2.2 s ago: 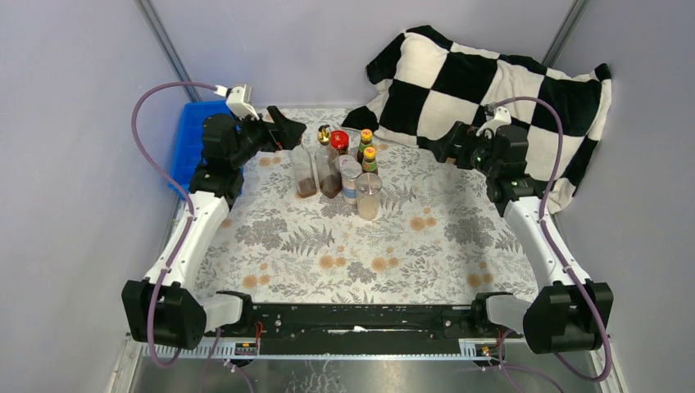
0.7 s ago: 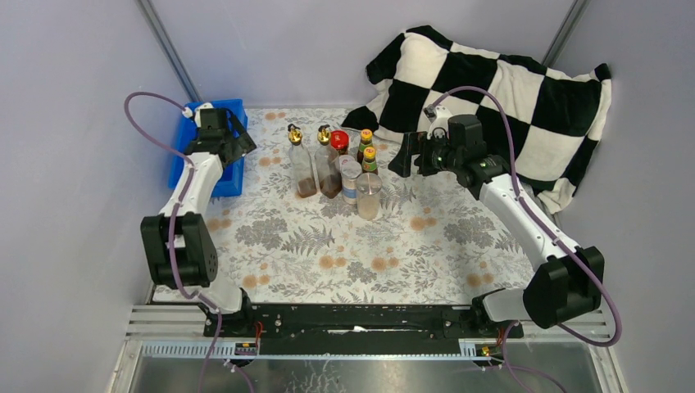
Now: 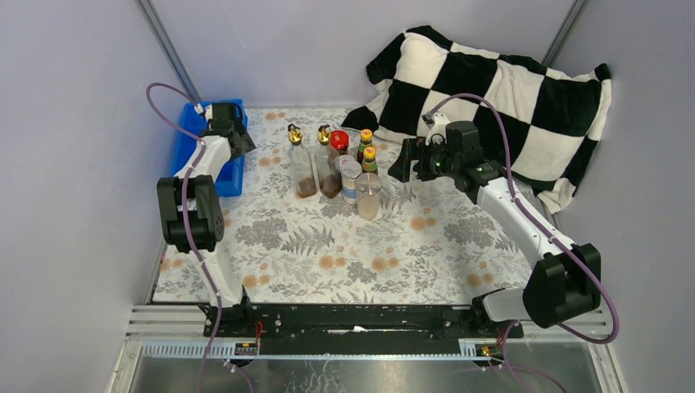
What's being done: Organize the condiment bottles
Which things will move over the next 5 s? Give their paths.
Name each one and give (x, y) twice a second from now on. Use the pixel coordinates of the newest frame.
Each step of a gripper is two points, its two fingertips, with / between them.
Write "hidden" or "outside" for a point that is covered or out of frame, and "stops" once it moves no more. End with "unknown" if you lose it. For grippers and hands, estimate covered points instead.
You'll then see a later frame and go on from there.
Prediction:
blue plastic bin: (208, 149) (211, 146) (212, 141) (207, 116) (234, 78) (286, 131) (298, 151) (276, 128) (244, 111) (220, 126) (215, 118)
glass bottle with gold spout: (302, 166) (302, 166) (302, 166) (302, 166) (302, 166) hidden hidden (294, 165) (282, 166) stops
robot's left gripper: (221, 160)/(241, 149) (233, 165)/(243, 160) (246, 157)/(247, 157) (239, 138)/(240, 138) (273, 109)/(275, 109) (296, 191)/(297, 192) (312, 198)/(313, 199) (290, 177)/(291, 178) (267, 131)/(268, 131) (253, 144)/(255, 143) (235, 129)/(236, 128)
robot's right gripper: (389, 172)/(412, 168) (389, 171)/(411, 168) (388, 177)/(408, 173) (389, 178)/(410, 174) (399, 171)/(422, 167) (445, 128)/(476, 128) (439, 137)/(469, 138) (403, 151)/(426, 154) (397, 151)/(419, 152) (394, 155)/(416, 155) (390, 166)/(411, 165)

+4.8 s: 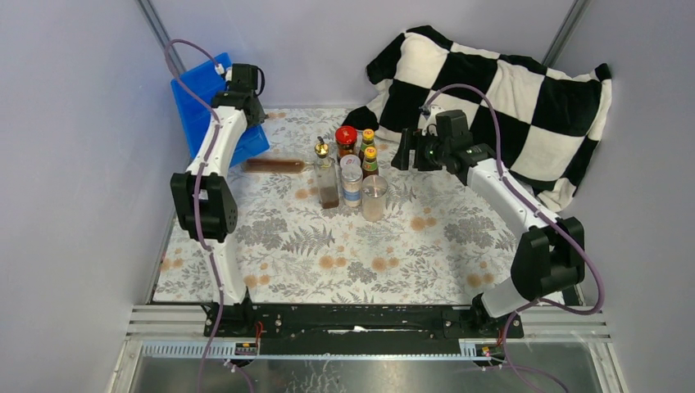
blue plastic bin: (219, 116) (206, 123) (206, 156) (204, 185) (202, 210) stops
robot's left gripper: (247, 123)/(248, 122) (237, 131)/(238, 130) (237, 171)/(238, 170) (238, 202)/(239, 201) (238, 228)/(244, 223) (225, 210)/(244, 193) (249, 180)/(270, 170) (263, 162)/(285, 150) (285, 147)/(301, 130) (279, 165)/(291, 147) (279, 172)/(290, 153)
robot's right gripper: (392, 163)/(414, 163) (388, 168)/(409, 167) (388, 177)/(408, 177) (389, 183)/(408, 183) (389, 184)/(408, 183) (388, 185)/(408, 185) (389, 189)/(408, 189) (389, 190)/(409, 190) (389, 192)/(408, 192) (385, 197)/(405, 197) (383, 198)/(403, 197)

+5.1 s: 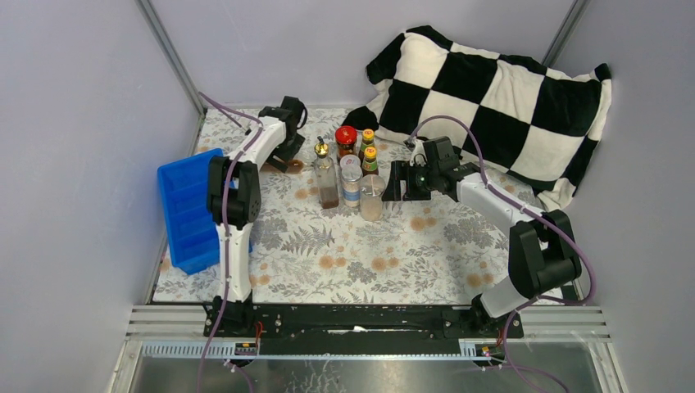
glass bottle with gold spout: (282, 166) (282, 165) (283, 162) (284, 154) (285, 140) (284, 138) (282, 145) (277, 164) (282, 173) (280, 174) (274, 175)
robot's left gripper: (278, 170)/(288, 152) (277, 173)/(286, 157) (279, 170)/(287, 157) (284, 163)/(291, 149) (287, 145)/(291, 128) (290, 152)/(293, 135) (287, 150)/(288, 131) (289, 180)/(287, 162) (297, 181)/(292, 164) (287, 180)/(280, 163) (290, 177)/(281, 161)
robot's right gripper: (382, 199)/(402, 198) (380, 202)/(400, 202) (380, 204)/(399, 203) (381, 206)/(400, 205) (382, 209)/(401, 207) (383, 210)/(402, 209) (384, 210)/(403, 208) (386, 210)/(406, 207) (384, 213)/(403, 210) (380, 217)/(400, 213) (375, 221)/(395, 216)

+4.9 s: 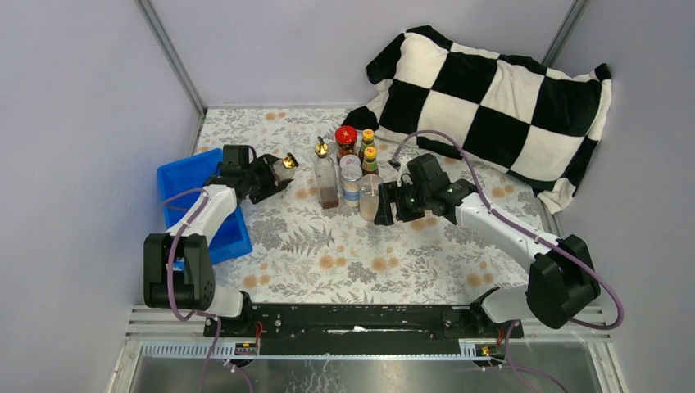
glass bottle with gold spout: (274, 175) (276, 178) (277, 177) (275, 185) (272, 198) (276, 203) (284, 199) (291, 198) (296, 195) (298, 190) (298, 187)
robot's left gripper: (290, 177)/(282, 160) (291, 180)/(282, 163) (293, 177)/(285, 160) (292, 178)/(283, 160) (289, 199)/(280, 182) (293, 209)/(285, 191) (300, 203)/(294, 184) (307, 205)/(302, 187) (311, 205)/(307, 186) (313, 201)/(309, 182) (312, 198)/(309, 180)
robot's right gripper: (375, 222)/(395, 217) (372, 222)/(392, 216) (368, 226)/(389, 220) (365, 228)/(384, 219) (340, 229)/(352, 210) (319, 220)/(328, 198) (295, 194)/(304, 169) (290, 200)/(297, 175) (285, 203)/(291, 180) (281, 190)/(285, 176) (281, 187)/(285, 174)

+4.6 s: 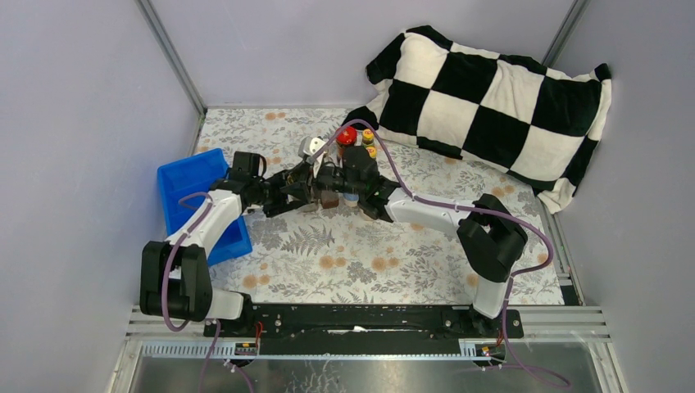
glass bottle with gold spout: (298, 189) (298, 187) (298, 185) (297, 183) (296, 182) (294, 181) (289, 181) (283, 181) (281, 176) stops
robot's left gripper: (312, 200)/(309, 181) (312, 199)/(310, 178) (310, 204)/(308, 175) (300, 195)/(301, 167) (291, 193)/(294, 165) (284, 190)/(286, 161) (257, 177)/(257, 148) (245, 173)/(247, 145) (243, 170)/(246, 142) stops
robot's right gripper: (280, 189)/(285, 175) (281, 185)/(286, 172) (283, 181)/(288, 169) (286, 178)/(292, 166) (288, 177)/(294, 165) (284, 175)/(290, 163) (281, 175)/(286, 163) (273, 177)/(279, 161) (272, 180)/(278, 163) stops

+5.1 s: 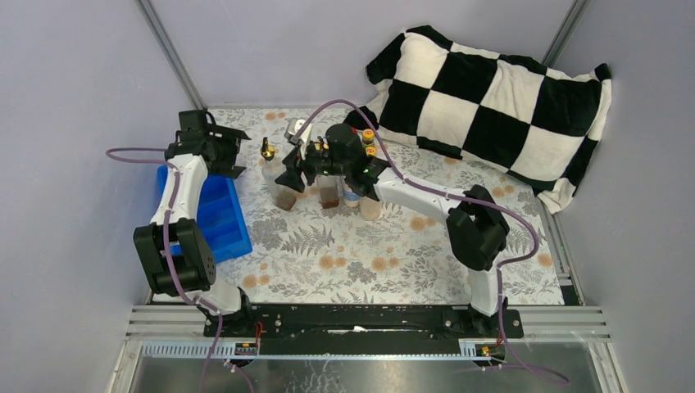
glass bottle with gold spout: (326, 176) (326, 176) (326, 176) (326, 176) (326, 176) (326, 176) (327, 171) (326, 163) (323, 155) (323, 158) (324, 166)
yellow-capped sauce bottle: (367, 147) (367, 147) (367, 147) (367, 147) (367, 147) (367, 147) (366, 137) (364, 132) (363, 127) stops
yellow-capped sauce bottle: (369, 166) hidden (369, 166) (369, 166) (369, 166) (369, 162) (369, 152) (369, 146) (368, 141) stops
silver-lidded shaker with blue label: (352, 187) (352, 187) (352, 187) (352, 187) (352, 187) (352, 185) (351, 181) (355, 178) (357, 173) stops
clear jar of beige seasoning: (371, 198) (371, 198) (371, 198) (371, 198) (371, 198) (372, 187) (371, 176) (374, 169) (377, 163) stops
robot's left gripper: (242, 165)/(246, 138) (221, 150)/(231, 125) (228, 160)/(245, 143) (269, 207)/(292, 197) (297, 231)/(322, 228) (316, 232)/(338, 228) (326, 228)/(348, 223) (330, 218)/(351, 213) (332, 208)/(352, 203) (335, 213)/(356, 208) (342, 223)/(364, 218)
robot's right gripper: (276, 181)/(282, 163) (303, 180)/(312, 158) (341, 197)/(352, 184) (367, 222)/(386, 216) (361, 220)/(376, 220) (356, 205)/(370, 207) (352, 195)/(365, 197) (355, 191)/(368, 194) (357, 184)/(370, 187) (358, 186)/(371, 189) (363, 192)/(376, 195)

